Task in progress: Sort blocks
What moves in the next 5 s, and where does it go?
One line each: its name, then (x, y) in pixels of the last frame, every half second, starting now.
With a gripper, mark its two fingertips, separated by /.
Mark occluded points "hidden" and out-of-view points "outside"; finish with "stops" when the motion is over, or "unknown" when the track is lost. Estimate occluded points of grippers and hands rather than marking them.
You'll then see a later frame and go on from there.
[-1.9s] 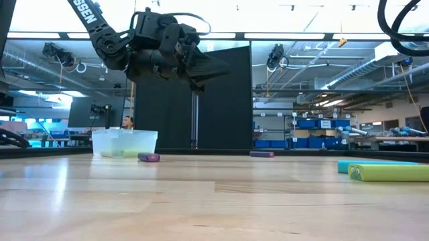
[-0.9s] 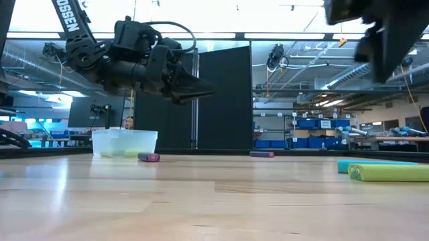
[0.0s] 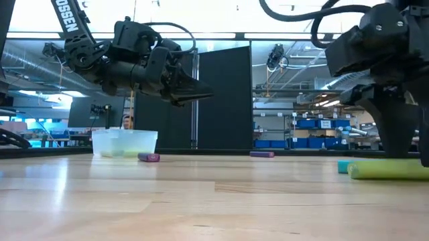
yellow-green block: (391, 169) (377, 142) (347, 115) (268, 96) (249, 91) (244, 89) (243, 89) (243, 92) (205, 98) (159, 106) (128, 120)
robot's left gripper: (214, 92)/(213, 89) (214, 92)/(213, 89) (214, 90)/(213, 85) (219, 86)/(220, 78) (221, 93)/(224, 70) (237, 96)/(241, 74) (240, 92)/(242, 77) (239, 92)/(240, 85) (230, 87)/(231, 82) (165, 96)/(167, 95) (121, 122)/(124, 123)
robot's right gripper: outside/(403, 164) outside/(409, 179) (365, 112)/(352, 112) (275, 102)/(274, 98) (258, 97)/(258, 94) (253, 97)/(253, 94) (253, 96)/(252, 93) (252, 96)/(252, 93) (258, 87)/(258, 80) (271, 90)/(272, 83) (272, 90)/(273, 83)

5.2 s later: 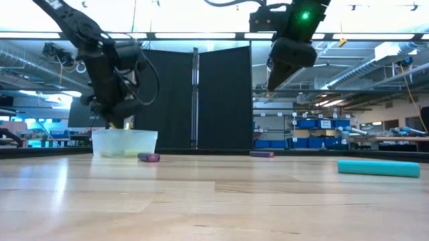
yellow-green block: (119, 128) (122, 149) stops
purple block: (262, 154) (262, 154) (262, 154) (262, 154) (262, 154) (262, 154) (262, 153) (260, 150) (243, 125) (227, 103) (224, 99)
robot's left gripper: (118, 128)/(121, 129) (118, 136)/(121, 138) (115, 132)/(121, 136) (134, 105)/(142, 107) (179, 68)/(179, 59) (177, 65)/(175, 55) (177, 66)/(176, 56) (177, 69)/(176, 58) (176, 72)/(177, 63) (186, 94)/(189, 77) (208, 104)/(213, 84)
robot's right gripper: (272, 90)/(272, 84) (270, 91)/(271, 86) (269, 97)/(271, 92) (254, 108)/(259, 107) (262, 137)/(271, 137) (265, 141)/(276, 141) (261, 151)/(271, 151) (268, 157)/(272, 157) (248, 123)/(251, 122) (237, 105)/(238, 104) (235, 103)/(236, 102)

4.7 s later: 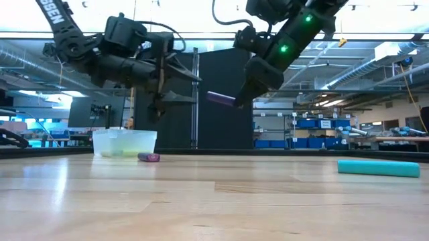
purple block: (225, 100) (223, 98) (223, 98) (223, 96) (222, 96) (222, 96) (221, 92) (220, 87) (219, 81) (199, 45) (135, 15)
robot's left gripper: (196, 100)/(200, 80) (214, 103)/(219, 83) (215, 98)/(217, 91) (215, 100)/(218, 85) (215, 101)/(218, 84) (214, 100)/(217, 89) (215, 98)/(217, 86) (215, 96)/(216, 90) (214, 87)/(214, 82) (200, 49)/(198, 43) (146, 9)/(141, 0)
robot's right gripper: (236, 105)/(238, 103) (235, 103)/(236, 101) (234, 103)/(236, 101) (234, 101)/(235, 99) (234, 101)/(235, 99) (234, 101)/(235, 98) (233, 101)/(234, 99) (233, 101)/(234, 98) (242, 98)/(244, 91) (263, 93)/(264, 90) (265, 110)/(265, 109)

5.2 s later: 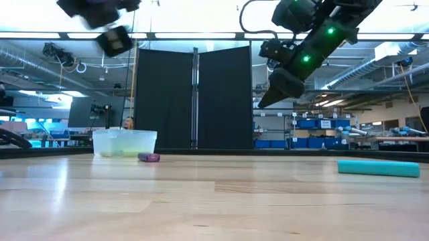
robot's left gripper: (104, 1)/outside outside outside outside outside outside outside (103, 34)/(103, 33) (151, 43)/(151, 42) (157, 50)/(156, 50) (170, 57)/(170, 56)
robot's right gripper: (261, 107)/(261, 107) (251, 102)/(251, 102) (251, 103)/(251, 103) (252, 104)/(252, 104) (253, 105)/(253, 105) (251, 105)/(251, 105) (249, 104)/(249, 104) (248, 102)/(248, 102) (249, 103)/(249, 103) (258, 106)/(258, 106) (267, 102)/(268, 103)

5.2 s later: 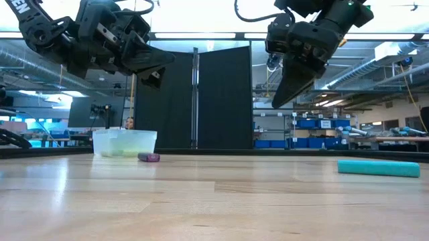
teal block: (379, 168) (379, 168) (379, 168) (379, 168) (377, 167) (372, 165) (369, 136) (367, 93) hidden hidden hidden
robot's left gripper: (173, 56)/(173, 56) (175, 58)/(175, 58) (177, 60)/(177, 60) (177, 60)/(177, 60) (178, 61)/(178, 60) (178, 61)/(178, 61) (179, 62)/(179, 61) (180, 64)/(180, 64) (181, 61)/(181, 61) (182, 61)/(181, 60) (179, 73)/(179, 73)
robot's right gripper: (275, 105)/(275, 106) (289, 106)/(288, 110) (346, 120)/(341, 124) (375, 139)/(365, 145) (372, 164)/(364, 168) (379, 171)/(369, 168) (363, 151)/(359, 151) outside outside outside outside

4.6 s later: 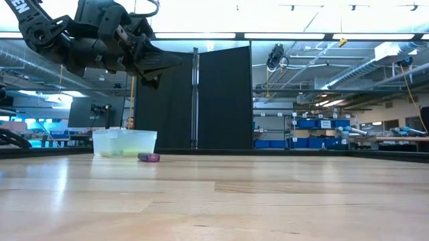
purple block with pink end: (149, 157) (149, 157) (149, 157) (149, 157) (146, 157) (135, 141) (117, 99) (17, 49) hidden hidden hidden
robot's left gripper: (182, 61)/(181, 60) (174, 86)/(174, 86) (152, 116)/(151, 116) (157, 140)/(143, 141) (156, 158)/(139, 161) (132, 158)/(123, 159) (124, 102)/(113, 98) outside outside outside outside
robot's right gripper: outside outside (400, 69)/(400, 70) (359, 82)/(357, 83) (360, 89)/(359, 90) (356, 88)/(355, 89) (327, 79)/(327, 79) (308, 80)/(308, 80) (297, 83)/(297, 84) (293, 85)/(293, 85) (294, 86)/(294, 86)

